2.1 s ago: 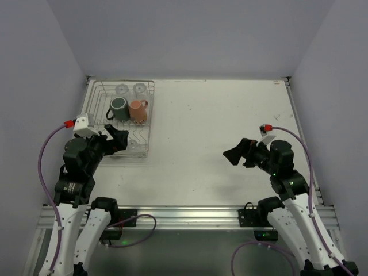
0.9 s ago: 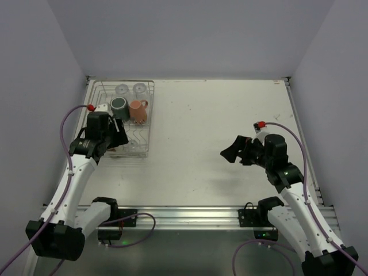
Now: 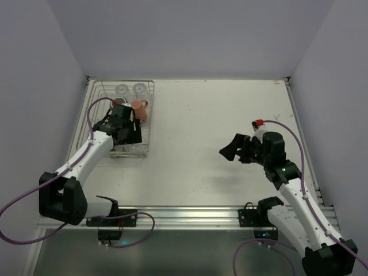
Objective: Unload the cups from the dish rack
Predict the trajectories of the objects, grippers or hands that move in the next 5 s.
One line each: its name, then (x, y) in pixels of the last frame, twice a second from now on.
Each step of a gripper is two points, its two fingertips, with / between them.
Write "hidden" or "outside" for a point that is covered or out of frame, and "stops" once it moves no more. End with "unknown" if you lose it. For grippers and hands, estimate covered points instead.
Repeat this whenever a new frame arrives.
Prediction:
clear glass tumbler: (133, 147) (133, 147) (133, 147) (131, 141) (130, 129) (146, 122) (166, 130) (171, 131) (173, 132) (175, 131) (191, 131)
robot's left gripper: (124, 142)/(140, 141) (126, 144)/(140, 143) (128, 145)/(140, 144) (129, 144)/(139, 143) (124, 124)/(135, 123) (140, 115)/(150, 115) (159, 125)/(165, 126) (165, 127)/(168, 128) (167, 128)/(170, 129) (169, 128)/(172, 130) (144, 113)/(160, 111)
robot's right gripper: (221, 150)/(235, 152) (220, 149)/(235, 150) (220, 149)/(235, 150) (220, 149)/(234, 151) (205, 142)/(220, 143) (194, 133)/(204, 137) (191, 130)/(191, 134) (188, 131)/(187, 134) (181, 131)/(179, 134) (176, 130)/(176, 130) (190, 124)/(190, 124)

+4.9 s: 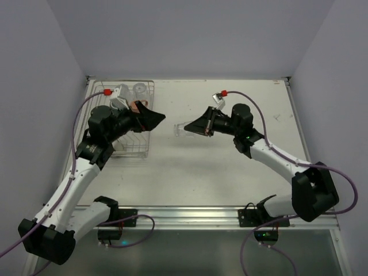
clear glass tumbler: (185, 130) (241, 137) (247, 140) hidden hidden hidden hidden hidden hidden hidden hidden
cream metal cup with brown patch: (113, 145) (113, 145) (113, 145) (113, 145) (113, 145) (113, 145) (113, 145) (113, 145) (115, 134) (130, 120) (152, 122)
robot's left gripper: (151, 116)/(165, 116) (113, 126)/(134, 121) (102, 133)/(124, 126) (101, 136)/(122, 130) (97, 143)/(118, 136) (101, 146)/(121, 139) (101, 147)/(121, 141) (107, 146)/(120, 142) (102, 139)/(117, 134) (123, 120)/(135, 117) (144, 123)/(150, 123)
robot's right gripper: (185, 127)/(185, 127) (234, 134)/(234, 134) (241, 137)/(241, 137) (237, 137)/(249, 139) (222, 133)/(240, 134) (219, 133)/(238, 133) (217, 135)/(236, 134) (216, 135)/(234, 134) (207, 133)/(224, 132) (182, 126)/(193, 128) (174, 123)/(175, 129)

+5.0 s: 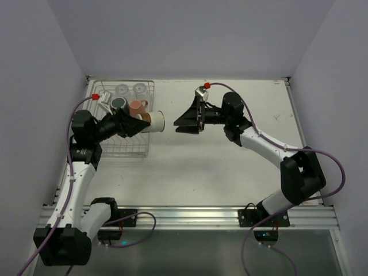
cream metal cup with brown patch: (152, 122) (165, 128) (168, 125) (175, 124) (199, 125) (223, 137) (230, 143) (229, 142) (229, 142) hidden hidden
robot's left gripper: (143, 122)/(149, 123) (158, 127)/(162, 130) (162, 126)/(165, 128) (159, 122)/(166, 124) (104, 126)/(124, 116) (80, 140)/(100, 127) (79, 141)/(99, 128) (78, 142)/(99, 130) (79, 145)/(98, 134) (85, 144)/(102, 136) (82, 146)/(98, 136)
robot's right gripper: (174, 123)/(176, 130) (173, 121)/(174, 126) (174, 122)/(174, 122) (176, 122)/(176, 122) (200, 119)/(200, 119) (219, 136)/(219, 136) (224, 142)/(224, 142) (222, 141)/(225, 141) (206, 139)/(220, 136) (191, 152)/(204, 146) (188, 154)/(201, 147)

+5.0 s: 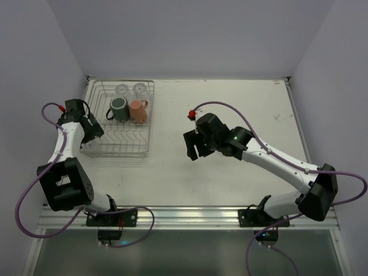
clear glass tumbler: (90, 145) (90, 145) (91, 140) (100, 135) (122, 128) (144, 122) (153, 122) (158, 123) (166, 119) (196, 115) (242, 129)
robot's left gripper: (83, 147)/(99, 137) (85, 149)/(96, 142) (87, 148)/(96, 142) (84, 125)/(93, 119) (121, 119)/(128, 118) (140, 120)/(144, 122) (146, 123)/(149, 125) (151, 123)/(154, 125) (153, 122)/(159, 126) (138, 119)/(152, 117) (132, 125)/(148, 121)
robot's right gripper: (188, 153)/(202, 147) (189, 154)/(202, 148) (189, 154)/(202, 147) (186, 150)/(200, 144) (177, 137)/(186, 136) (170, 124)/(171, 128) (167, 115)/(167, 119) (161, 119)/(161, 122) (160, 121)/(160, 121) (196, 111)/(196, 112) (238, 128)/(238, 128)

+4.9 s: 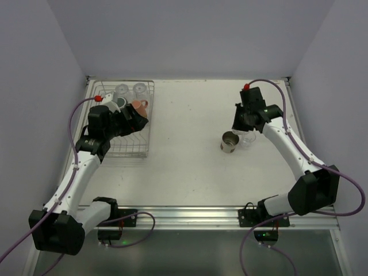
clear glass tumbler: (241, 129) (249, 133) (251, 134) (249, 135) stops
robot's left gripper: (131, 125)/(148, 120) (132, 126)/(148, 122) (132, 126)/(148, 123) (132, 127)/(149, 123) (127, 121)/(145, 117) (121, 117)/(141, 113) (123, 107)/(142, 104) (129, 108)/(147, 106) stops
robot's right gripper: (234, 127)/(235, 127) (246, 131)/(247, 131) (247, 134)/(247, 134) (244, 133)/(244, 133) (243, 133)/(244, 133) (239, 131)/(247, 132) (230, 125)/(244, 126) (227, 126)/(241, 128) stops

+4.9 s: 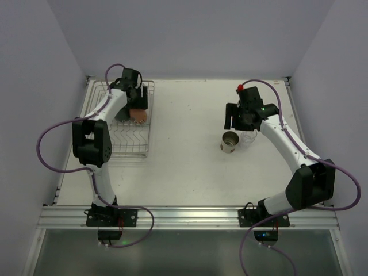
salmon pink mug: (138, 112) (138, 112) (137, 112) (136, 110) (133, 104) (134, 99) (136, 90) (140, 87) (142, 86) (144, 88) (146, 91)
robot's left gripper: (131, 109)/(146, 108) (131, 108)/(145, 108) (130, 109)/(144, 108) (129, 106)/(144, 106) (125, 99)/(140, 99) (125, 97)/(140, 96) (126, 85)/(142, 84) (129, 82)/(145, 81) (131, 82)/(146, 80) (133, 83)/(148, 82) (136, 87)/(150, 85)
robot's right gripper: (226, 127)/(240, 128) (225, 127)/(239, 129) (223, 128)/(237, 129) (220, 128)/(233, 128) (195, 112)/(207, 114) (172, 96)/(179, 101) (166, 90)/(167, 97) (158, 89)/(157, 95) (157, 90)/(156, 96) (157, 86)/(153, 92) (154, 86)/(150, 92)

